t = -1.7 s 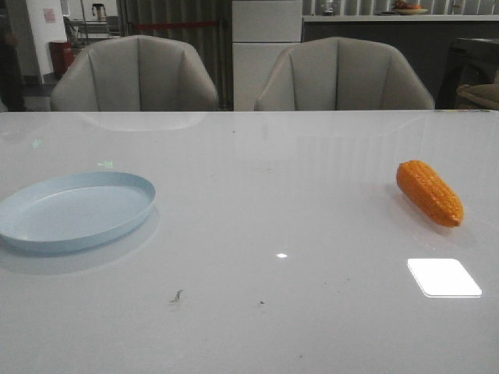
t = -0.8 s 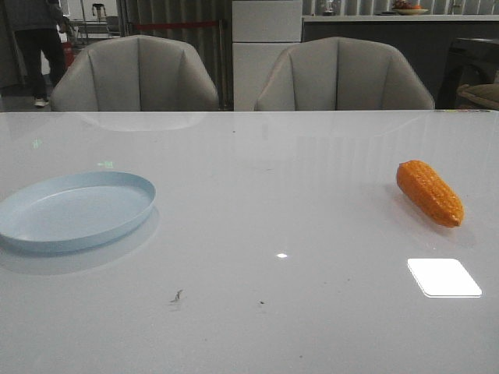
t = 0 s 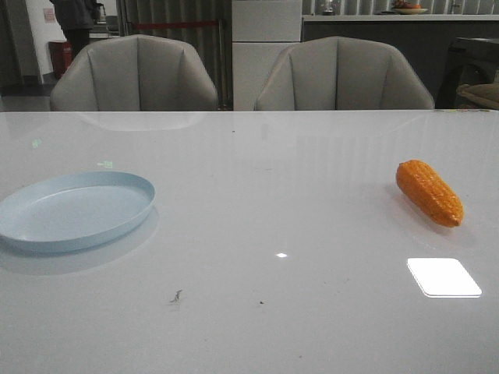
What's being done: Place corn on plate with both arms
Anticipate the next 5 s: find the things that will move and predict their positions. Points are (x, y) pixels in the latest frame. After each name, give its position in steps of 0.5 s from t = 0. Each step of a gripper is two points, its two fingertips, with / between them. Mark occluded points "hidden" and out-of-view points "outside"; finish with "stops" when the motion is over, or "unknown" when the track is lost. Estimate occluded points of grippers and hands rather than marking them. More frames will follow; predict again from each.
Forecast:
light blue plate: (75, 211) (75, 211) (75, 211) (75, 211) (75, 211) (75, 211) (75, 211) (76, 211) (78, 210) (136, 138) (243, 142)
robot's left gripper: outside outside outside outside outside outside/(1, 152) outside/(11, 212) outside/(12, 213) (7, 209)/(17, 209) (73, 128)/(81, 125) (170, 128)/(178, 125)

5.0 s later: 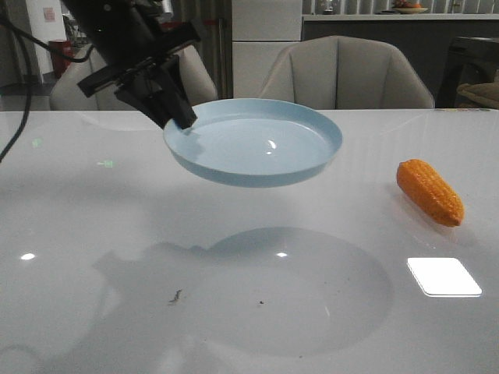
light blue plate: (253, 143) (267, 223) (266, 228) (264, 233) stops
robot's left gripper: (178, 130)/(186, 127) (197, 199)/(205, 197) (194, 213)/(205, 211) (189, 185)/(216, 181) (156, 55)/(177, 56) outside outside outside stops
robot's right gripper: outside outside outside outside outside outside outside outside (437, 108)/(489, 111) (419, 161)/(466, 159) (412, 201)/(455, 199)

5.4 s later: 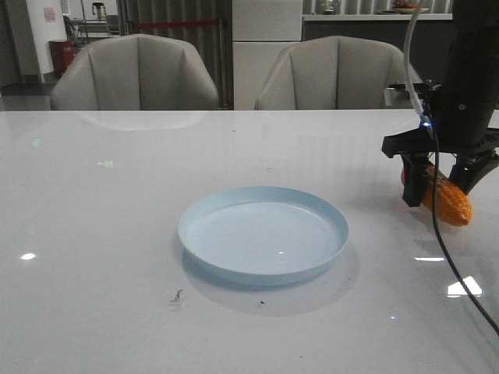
orange corn cob: (437, 194) (389, 121) (286, 143) (258, 189) (261, 217) stops
robot's right gripper: (416, 203)/(451, 201) (365, 128)/(397, 127) (256, 142)/(288, 137) (238, 208)/(269, 200) (233, 215)/(274, 204) (220, 129)/(262, 123) outside outside stops

